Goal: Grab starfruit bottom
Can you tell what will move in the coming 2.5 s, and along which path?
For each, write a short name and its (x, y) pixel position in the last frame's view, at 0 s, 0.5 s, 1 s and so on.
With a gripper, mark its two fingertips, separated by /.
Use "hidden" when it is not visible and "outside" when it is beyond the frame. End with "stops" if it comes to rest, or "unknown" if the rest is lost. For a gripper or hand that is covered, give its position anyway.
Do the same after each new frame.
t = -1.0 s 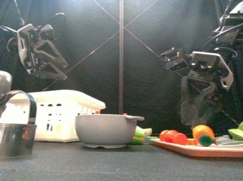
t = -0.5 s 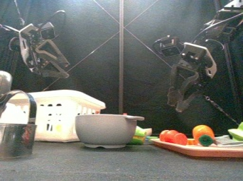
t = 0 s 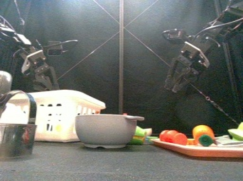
left gripper: (49, 97)/(58, 94) (44, 105)/(54, 101) (49, 122)/(61, 118) (53, 130)/(64, 126) (55, 132)/(64, 128) (57, 132)/(63, 129)
right gripper: (166, 88)/(174, 92) (172, 97)/(175, 99) (176, 100)/(178, 102) stops

